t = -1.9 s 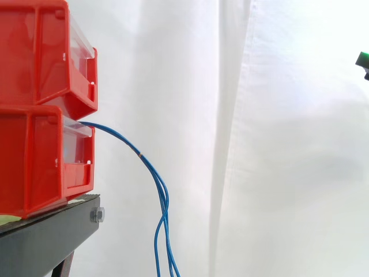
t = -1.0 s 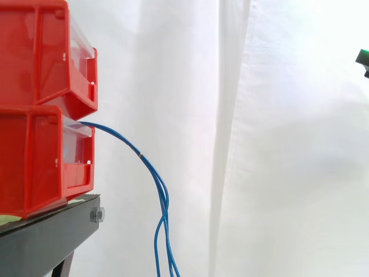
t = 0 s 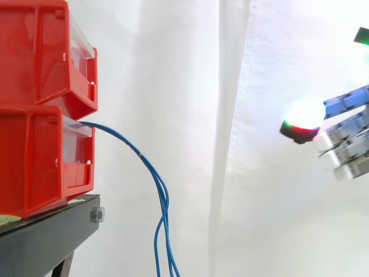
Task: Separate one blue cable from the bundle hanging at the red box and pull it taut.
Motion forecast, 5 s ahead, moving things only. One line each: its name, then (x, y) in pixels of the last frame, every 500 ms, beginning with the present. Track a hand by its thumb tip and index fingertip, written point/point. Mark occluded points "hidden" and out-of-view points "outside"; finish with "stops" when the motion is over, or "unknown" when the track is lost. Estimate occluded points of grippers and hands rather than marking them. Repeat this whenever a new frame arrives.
blue cable: (158, 179) (158, 179) (158, 179) (158, 179) (158, 179) (158, 179) (159, 179) (164, 180) (193, 174) (210, 150) (217, 142)
blue cable: (157, 182) (157, 182) (157, 182) (157, 182) (157, 182) (157, 182) (158, 182) (162, 183) (191, 175) (222, 164) (231, 158)
blue cable: (161, 181) (161, 181) (161, 181) (161, 181) (161, 181) (162, 181) (163, 180) (167, 180) (186, 169) (203, 150) (212, 143)
five-fingered robot hand: (349, 62)/(293, 110) (302, 84)/(246, 127) (239, 132)/(186, 174) (220, 143)/(160, 186) (203, 160)/(137, 204) (192, 168)/(122, 212) (193, 165)/(122, 208) (195, 165)/(125, 202) (202, 124)/(145, 154) (199, 111)/(155, 124) (199, 100)/(164, 117)

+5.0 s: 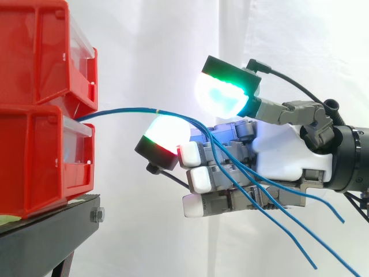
blue cable: (217, 142) (218, 141) (221, 139) (227, 134) (232, 130) (233, 128) (234, 126) (235, 124) (233, 124) (232, 123) (228, 126)
blue cable: (231, 158) (232, 157) (234, 153) (236, 144) (238, 137) (238, 135) (238, 133) (239, 131) (238, 130) (238, 128) (236, 126)
blue cable: (212, 143) (214, 142) (217, 140) (222, 136) (226, 132) (229, 130) (233, 128) (224, 133) (197, 147) (170, 162) (170, 162)
five-fingered robot hand: (199, 100)/(164, 117) (200, 104)/(168, 116) (204, 104)/(173, 114) (212, 100)/(179, 110) (218, 97)/(186, 106) (216, 96)/(192, 105) (215, 96)/(198, 103) (214, 95)/(200, 103) (211, 95)/(195, 102) (209, 95)/(190, 102) (203, 100)/(191, 101)

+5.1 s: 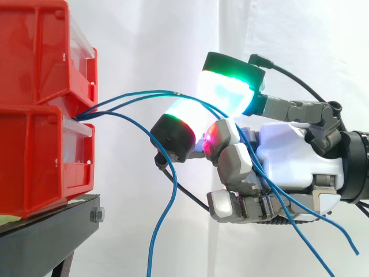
blue cable: (228, 127) (229, 124) (228, 122) (233, 120) (239, 117) (240, 120) (239, 119) (238, 121) (238, 122) (229, 123) (215, 135)
blue cable: (235, 126) (236, 122) (230, 122) (237, 123) (246, 121) (243, 121) (241, 120) (246, 121) (248, 121) (237, 132) (215, 149)
blue cable: (170, 162) (168, 163) (167, 163) (164, 164) (161, 165) (163, 166) (166, 163) (152, 168) (143, 170) stops
five-fingered robot hand: (202, 100)/(191, 100) (205, 98)/(192, 97) (208, 99)/(192, 97) (217, 96)/(196, 96) (223, 87)/(201, 94) (223, 96)/(206, 95) (221, 93)/(212, 95) (211, 89)/(207, 95) (208, 89)/(206, 96) (221, 88)/(202, 99) (199, 114)/(196, 118)

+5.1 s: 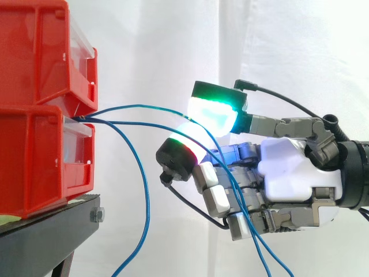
blue cable: (212, 138) (211, 136) (210, 134) (212, 135) (226, 145) (221, 141) (216, 133) (219, 138) (224, 141) (232, 129) (239, 118)
blue cable: (210, 152) (206, 153) (202, 153) (206, 151) (233, 141) (229, 142) (228, 138) (228, 142) (228, 151) (227, 153) (226, 155)
five-fingered robot hand: (193, 121)/(194, 123) (193, 120)/(194, 122) (194, 119)/(193, 121) (195, 118)/(193, 120) (195, 117)/(194, 122) (195, 116)/(194, 121) (196, 114)/(194, 117) (199, 119)/(197, 123) (207, 125)/(205, 129) (217, 116)/(215, 120) (226, 108)/(224, 110)

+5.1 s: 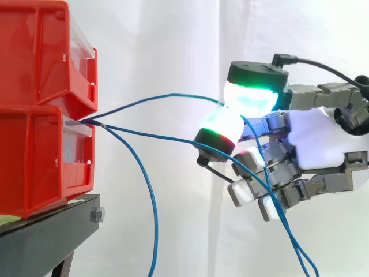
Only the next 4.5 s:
blue cable: (241, 115) (241, 111) (241, 106) (241, 105) (241, 106) (234, 101) stops
blue cable: (226, 156) (234, 142) (243, 127) (244, 119) (248, 123) (231, 135) (232, 137) stops
blue cable: (146, 177) (152, 176) (159, 176) (160, 176) (144, 179) (157, 178) (153, 179) stops
five-fingered robot hand: (228, 106)/(226, 109) (226, 100)/(224, 103) (224, 94)/(223, 97) stops

